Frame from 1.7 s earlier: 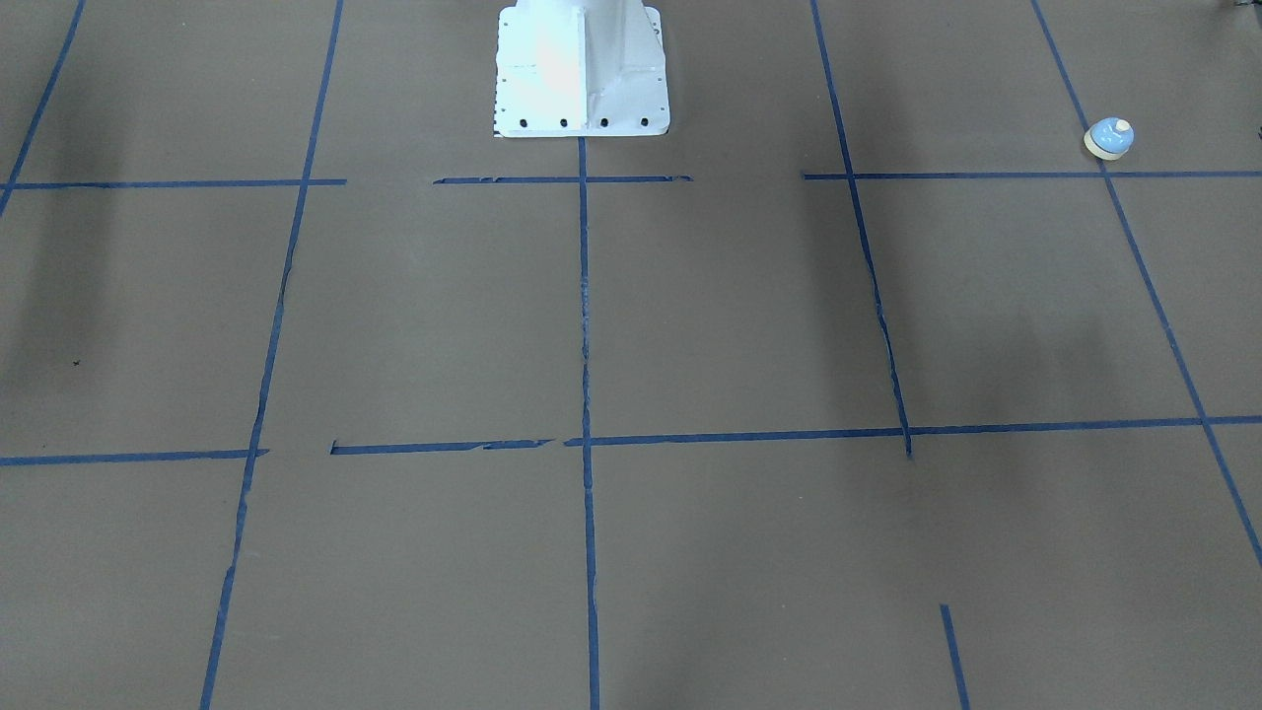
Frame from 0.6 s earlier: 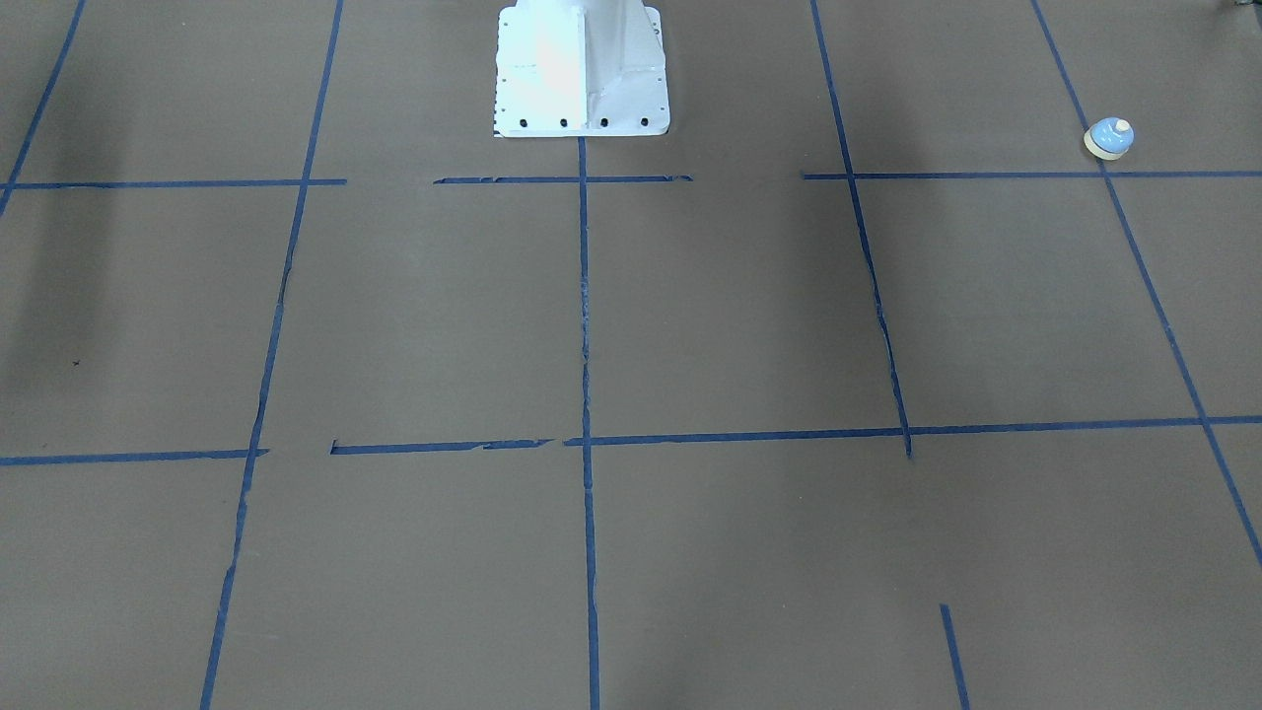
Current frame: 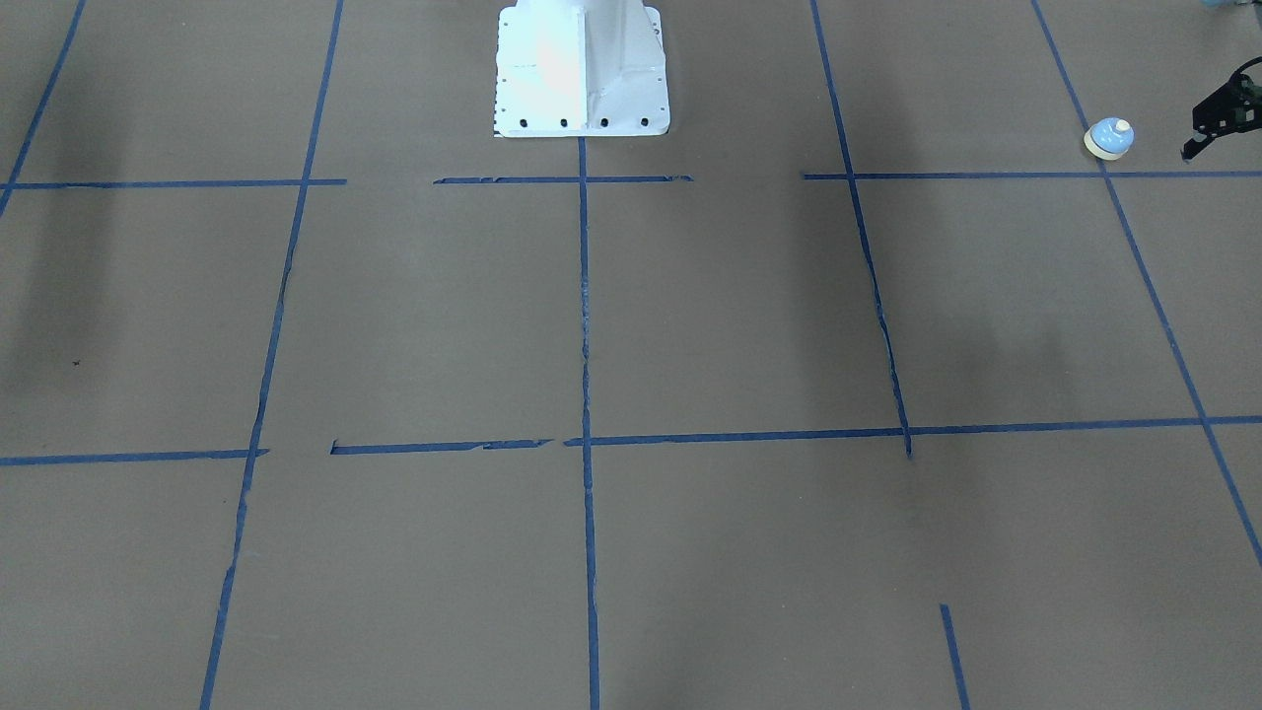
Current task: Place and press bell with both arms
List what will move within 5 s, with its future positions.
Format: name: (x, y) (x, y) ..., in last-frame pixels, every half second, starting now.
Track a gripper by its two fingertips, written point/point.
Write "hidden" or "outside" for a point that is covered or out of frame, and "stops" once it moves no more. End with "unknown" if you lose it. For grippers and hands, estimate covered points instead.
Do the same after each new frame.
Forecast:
light blue bell: (1108, 138) (1108, 138) (1108, 138) (1108, 138) (1108, 138) (1108, 139) (1107, 144) (1105, 148) (1092, 165) (1034, 210) (889, 245)
robot's left gripper: (1260, 173)/(1187, 156) (1212, 170)/(1146, 156) (1149, 169)/(1092, 155) (1130, 155)/(1076, 141) (1136, 149)/(1081, 136) (1136, 148)/(1082, 136) (1121, 151)/(1082, 142) (1111, 153)/(1072, 142) (1108, 177)/(1066, 164) (1057, 229)/(1014, 218) (936, 269)/(890, 260)

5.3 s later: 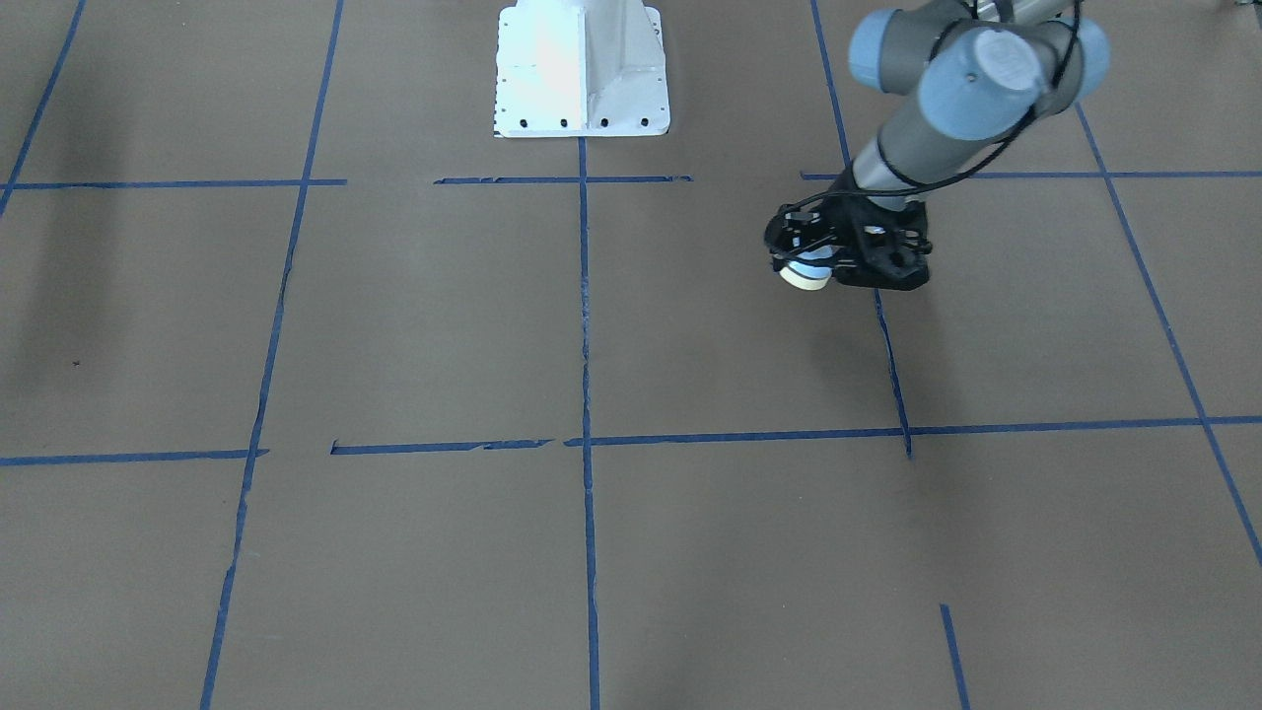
light blue bell: (807, 264) (701, 341) (596, 418) (596, 424) (597, 429) stops
robot's left gripper: (827, 273)/(779, 268) (682, 346)/(631, 352) (621, 410)/(570, 420) (622, 413)/(558, 426) (620, 411)/(548, 424) (680, 404)/(604, 410) (877, 331)/(801, 328) (1123, 272)/(1041, 264) outside/(1258, 200) outside outside

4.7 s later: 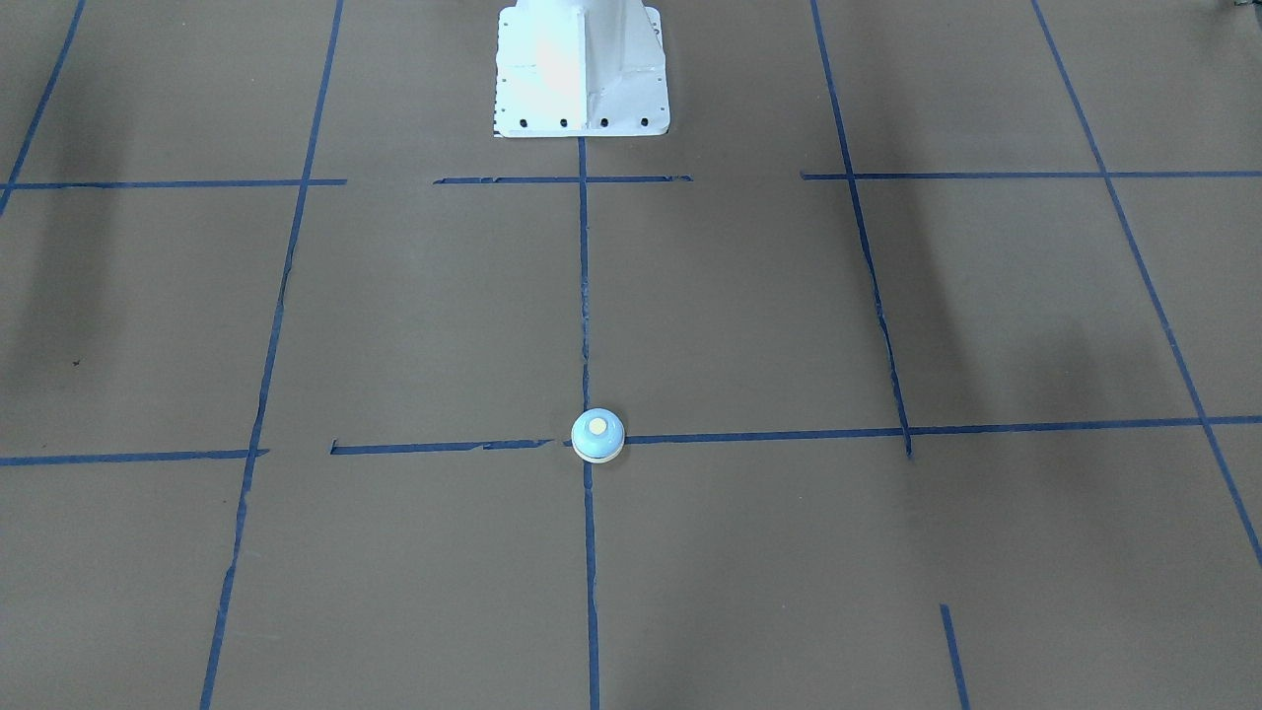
robot's right gripper: outside outside outside outside outside outside (142, 275)/(54, 296) (445, 330)/(364, 342) (616, 405)/(541, 406) (632, 425)/(595, 423) (608, 426)/(608, 426)

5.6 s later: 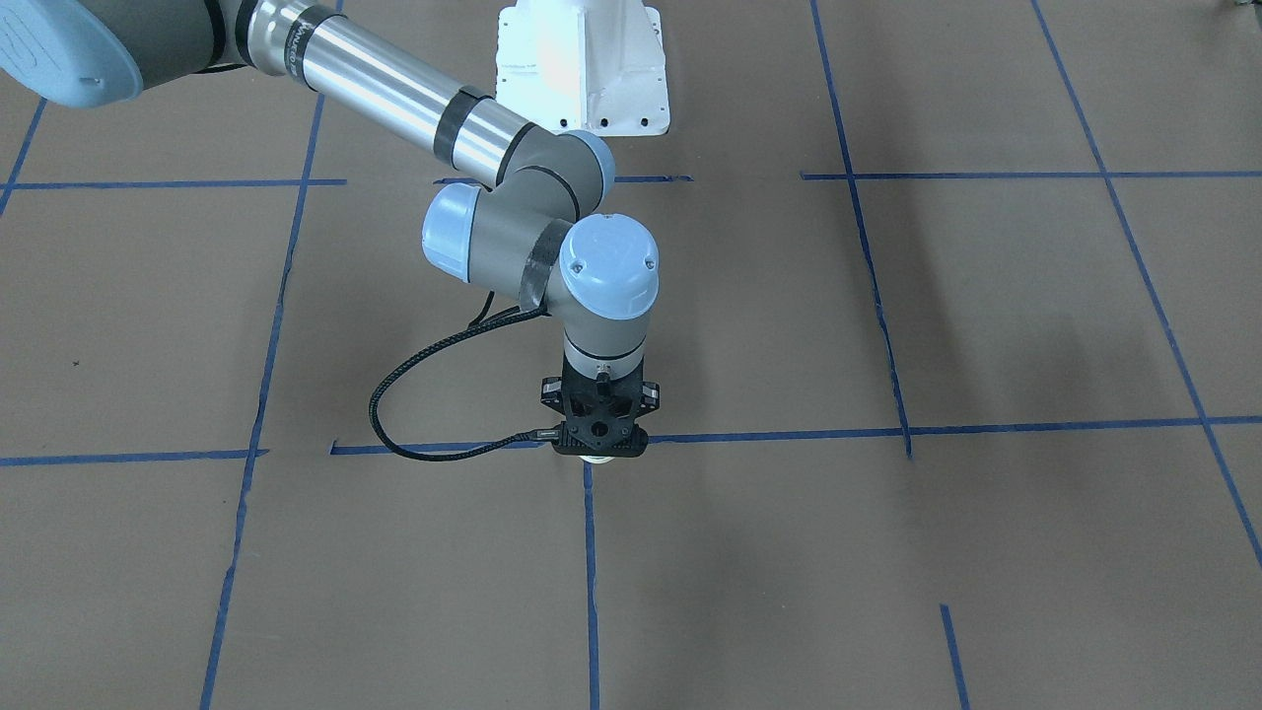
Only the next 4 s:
robot's right gripper: (600, 429)/(600, 429) (609, 423)/(609, 423) (608, 426)/(603, 425) (526, 454)/(464, 452) (293, 427)/(202, 441) (99, 348)/(5, 372) outside outside outside

